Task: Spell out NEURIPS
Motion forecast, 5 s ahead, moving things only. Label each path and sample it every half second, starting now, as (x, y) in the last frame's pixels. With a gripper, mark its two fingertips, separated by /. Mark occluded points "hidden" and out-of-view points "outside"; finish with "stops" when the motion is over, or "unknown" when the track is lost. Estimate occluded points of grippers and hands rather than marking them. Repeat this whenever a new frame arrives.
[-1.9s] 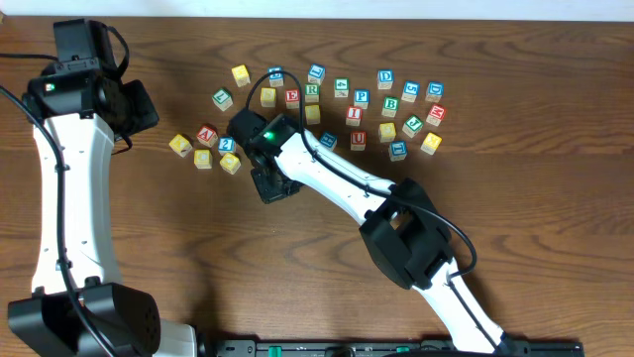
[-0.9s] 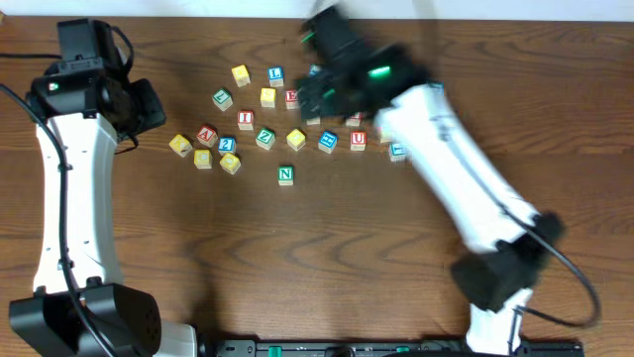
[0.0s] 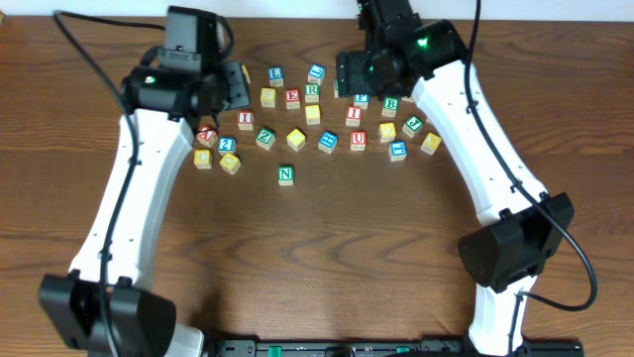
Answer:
red E block: (292, 98) (292, 98) (292, 98) (292, 98) (292, 98) (292, 98) (292, 99) (288, 94) (289, 111) (303, 158) (313, 174)
robot's left gripper: (219, 88)/(241, 85) (256, 62)/(283, 58) (288, 66)/(313, 64) (284, 75)/(304, 75) (279, 85)/(299, 86) (281, 91)/(300, 92) (283, 95)/(296, 95) (282, 93)/(293, 93) (282, 109)/(296, 111) (292, 149)/(305, 151) (308, 162)/(320, 164)
robot's right gripper: (342, 81)/(383, 81) (385, 82)/(433, 88) (398, 87)/(448, 95) (399, 88)/(448, 96) (399, 88)/(447, 96) (400, 89)/(448, 96) (400, 89)/(449, 97) (401, 89)/(450, 96) (400, 85)/(451, 93) (405, 84)/(456, 91) (408, 83)/(459, 90)

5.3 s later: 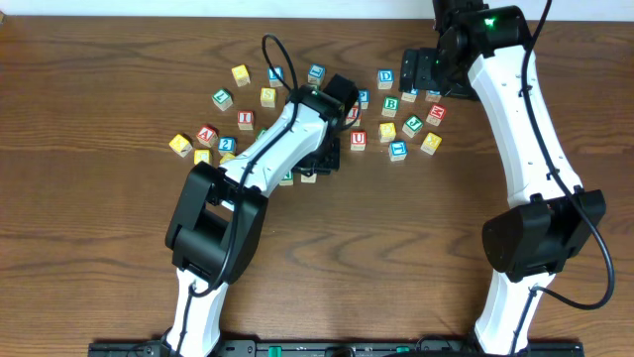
robot's left gripper: (303, 167)/(315, 168) (304, 164)/(316, 165) (304, 162)/(316, 163) (304, 163)/(316, 164) (302, 166)/(314, 167) (299, 171)/(313, 171) (295, 172)/(314, 172) (282, 139)/(303, 139) (259, 160)/(261, 160) (269, 175)/(271, 175) (273, 175)/(275, 175)

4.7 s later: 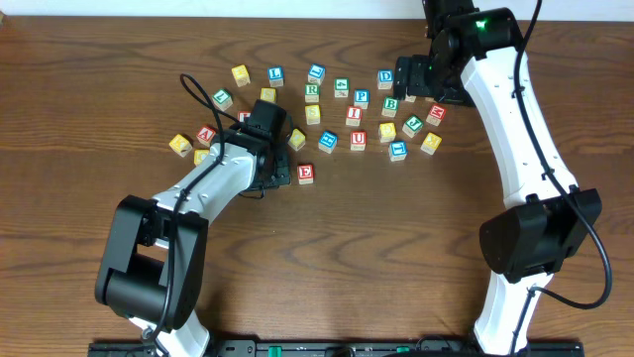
robot's left gripper: (269, 177)/(270, 177) (279, 175)/(280, 175) (281, 171)/(283, 171) (283, 169)/(284, 169) (279, 172)/(281, 172) (227, 146)/(230, 145) (177, 139)/(184, 137) (166, 141)/(177, 137) stops
robot's right gripper: (402, 92)/(453, 97) (402, 92)/(453, 98) (402, 93)/(454, 98) (402, 93)/(454, 98) (402, 91)/(453, 97) (401, 89)/(453, 95) (365, 82)/(408, 86) (327, 86)/(368, 85) (338, 109)/(374, 110) (347, 137)/(370, 137) (347, 135)/(368, 135)

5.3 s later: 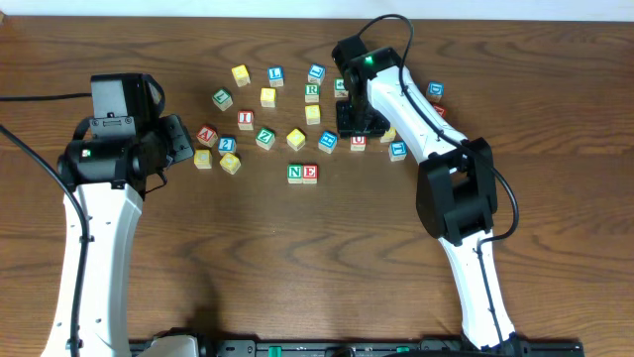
red U block: (358, 141) (357, 151) (357, 161) (338, 170) (333, 172) (328, 174) (328, 174) (328, 174) (326, 173) (322, 173) (319, 173)
robot's right gripper: (349, 136)/(366, 136) (355, 136)/(362, 136) (353, 157)/(360, 156) (335, 165)/(342, 164) (326, 166)/(333, 166) (320, 169)/(336, 168) (321, 169)/(339, 168) (348, 154)/(358, 154) (339, 173)/(350, 172) (331, 173)/(344, 172) (328, 163)/(339, 162)

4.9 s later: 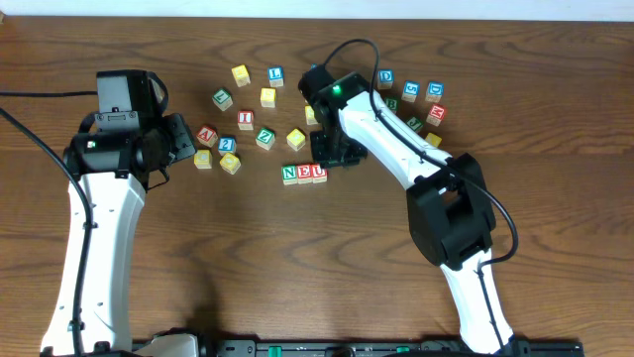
robot's left gripper: (168, 142)/(180, 138) (168, 142)/(180, 138) (168, 142)/(181, 138) (175, 141)/(188, 138) (198, 129)/(213, 126) (193, 123)/(209, 119) (155, 137)/(172, 133) stops
robot's right gripper: (328, 166)/(341, 164) (323, 145)/(335, 144) (321, 112)/(341, 110) (329, 109)/(355, 106) (327, 105)/(355, 102) (321, 69)/(350, 67) (302, 80)/(326, 78) (301, 85)/(322, 84) (306, 87)/(321, 86) (313, 89)/(324, 88) (316, 90)/(326, 89)

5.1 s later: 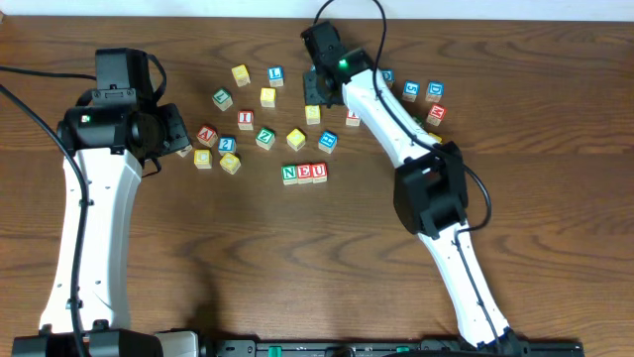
green R block: hidden (371, 109) (353, 168) (373, 222) (373, 222) (373, 222) (373, 222) (373, 222) (373, 222) hidden hidden
robot's right gripper: (319, 89)/(330, 88) (364, 76)/(377, 75) (344, 140)/(358, 137) (344, 165)/(357, 163) (373, 153)/(388, 150) (397, 169)/(397, 169) (382, 210)/(382, 210) (371, 224)/(371, 224) (367, 224)/(367, 224) (364, 220)/(364, 220) (364, 233)/(364, 233)

